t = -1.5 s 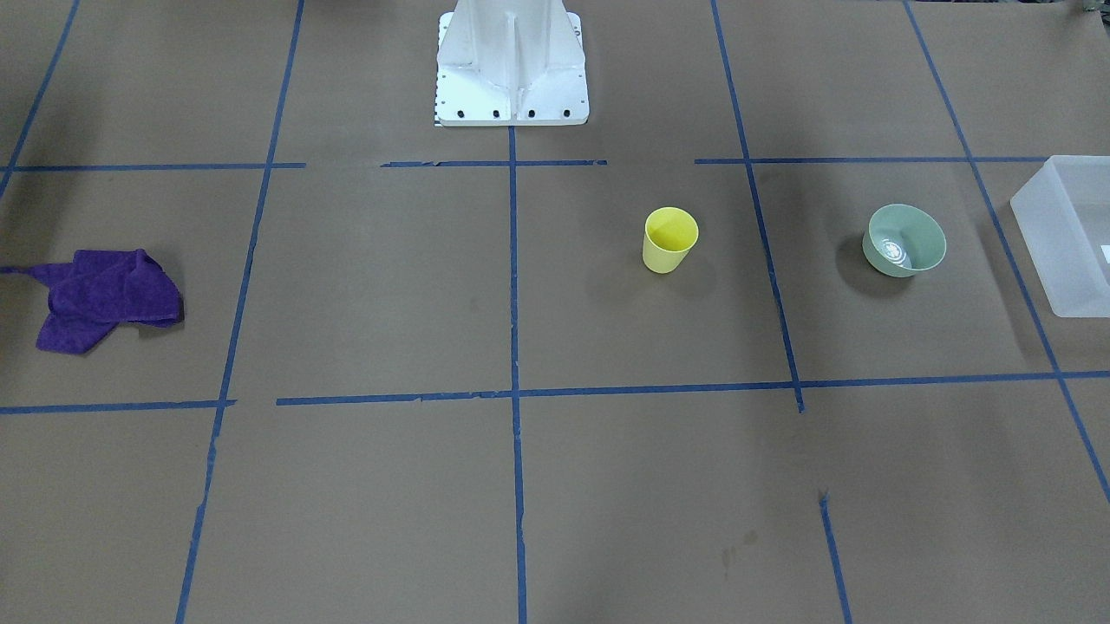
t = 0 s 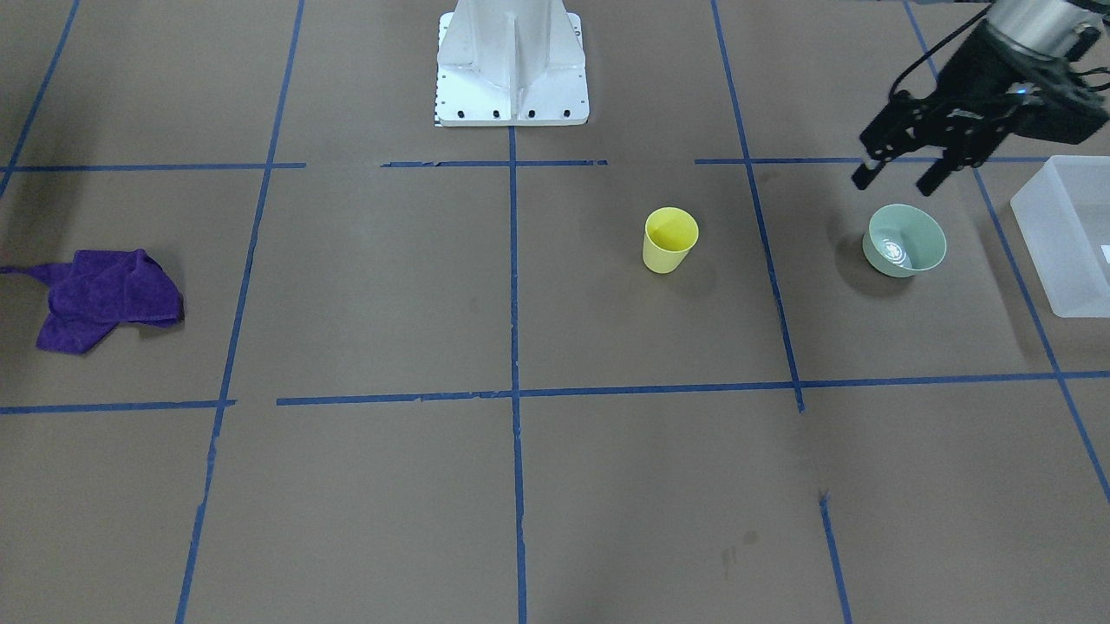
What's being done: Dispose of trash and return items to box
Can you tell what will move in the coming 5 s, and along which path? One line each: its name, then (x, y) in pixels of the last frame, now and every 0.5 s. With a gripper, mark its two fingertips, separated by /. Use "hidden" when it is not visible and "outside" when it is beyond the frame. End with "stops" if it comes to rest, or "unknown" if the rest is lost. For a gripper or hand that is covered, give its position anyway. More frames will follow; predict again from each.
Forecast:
yellow cup: (669, 239) (669, 239) (669, 239) (669, 239) (669, 239) (686, 242) (734, 249) (782, 257) (854, 260) (977, 253) hidden
purple cloth: (104, 296) (104, 296) (104, 296) (104, 296) (104, 296) (104, 296) (104, 296) (104, 296) (103, 297) (101, 298) (74, 296)
robot's left gripper: (923, 193)/(862, 187) (741, 230)/(686, 231) (714, 236)/(660, 239) (720, 230)/(667, 234) (713, 227)/(669, 233) (686, 231)/(684, 231) (731, 229)/(729, 229) (787, 242)/(786, 242) (882, 254)/(880, 254) (1026, 246)/(1024, 246) outside
robot's right gripper: outside outside outside outside outside outside (32, 251)/outside (149, 262)/(83, 262) (177, 269)/(113, 270) (171, 277)/(138, 279) (117, 269)/(115, 269)

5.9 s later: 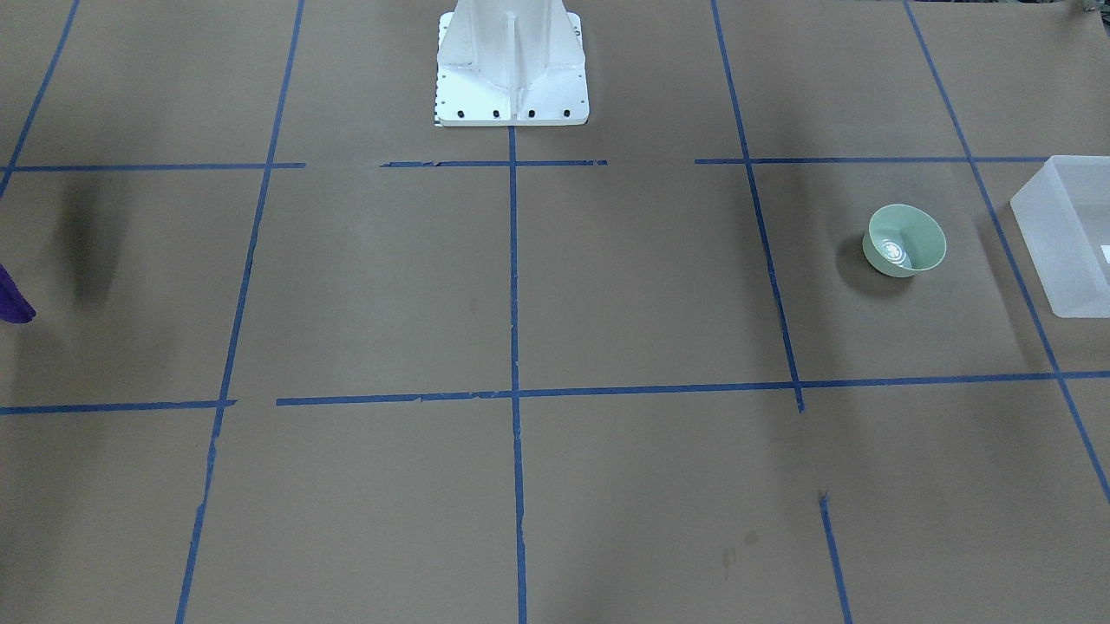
yellow cup: hidden hidden hidden (1103, 220) (1104, 220) (1105, 221) (1107, 229) (1108, 236) stops
robot's left gripper: outside outside outside outside outside outside outside/(1064, 242) (1008, 253)/(952, 247) (971, 243)/(921, 236) (960, 241)/(912, 237) (952, 241)/(909, 239)

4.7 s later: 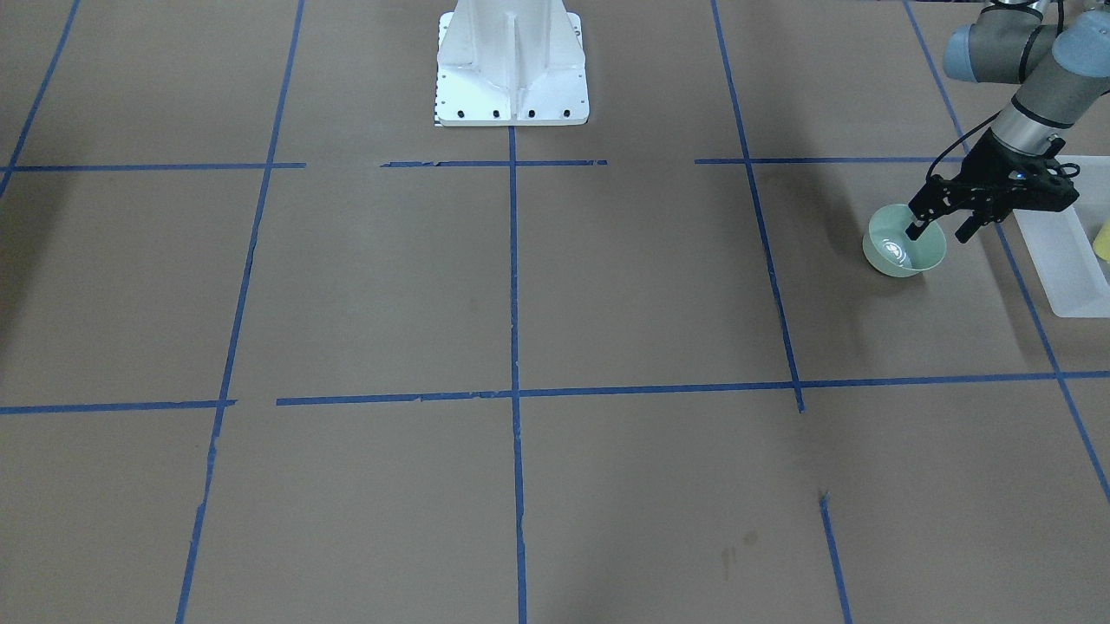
yellow cup: (1108, 243) (1108, 244) (1108, 245) (1108, 247) (1108, 248) (1108, 248) (1108, 248) (1108, 248) (1105, 242) (1100, 232) (1086, 237)
pale green bowl: (904, 241) (902, 239) (899, 237) (915, 225) (942, 208) hidden hidden hidden hidden hidden hidden
robot's left gripper: (958, 241)/(911, 238) (948, 242)/(910, 240) (931, 243)/(923, 243) (915, 225)/(914, 224) (985, 218)/(983, 218) outside outside outside outside outside outside

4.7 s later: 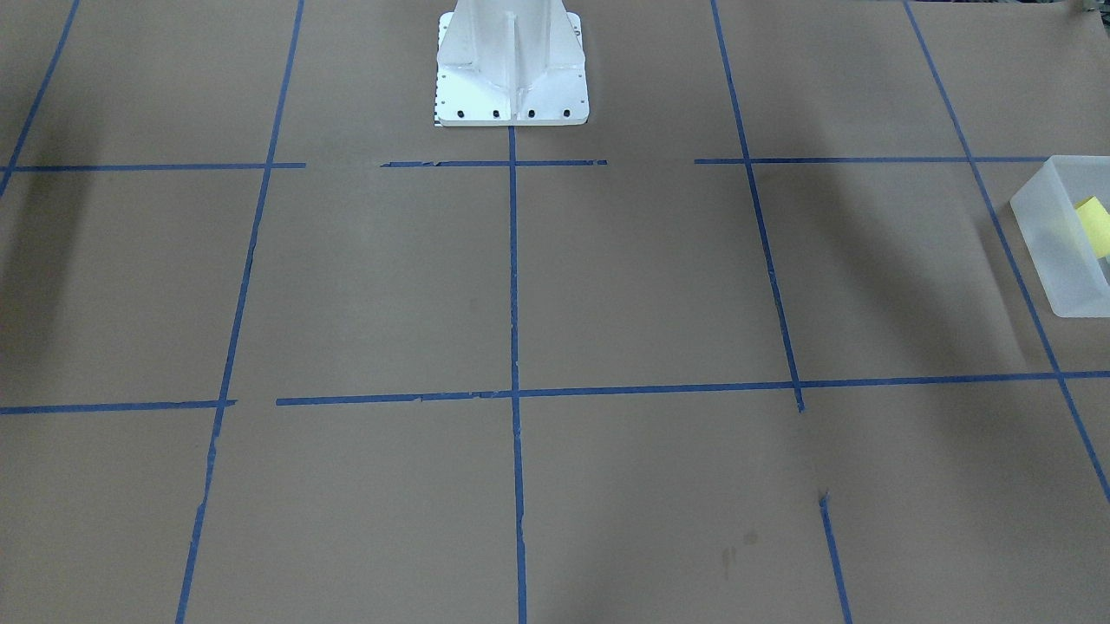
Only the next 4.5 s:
yellow cup: (1098, 229) (1081, 241) stops

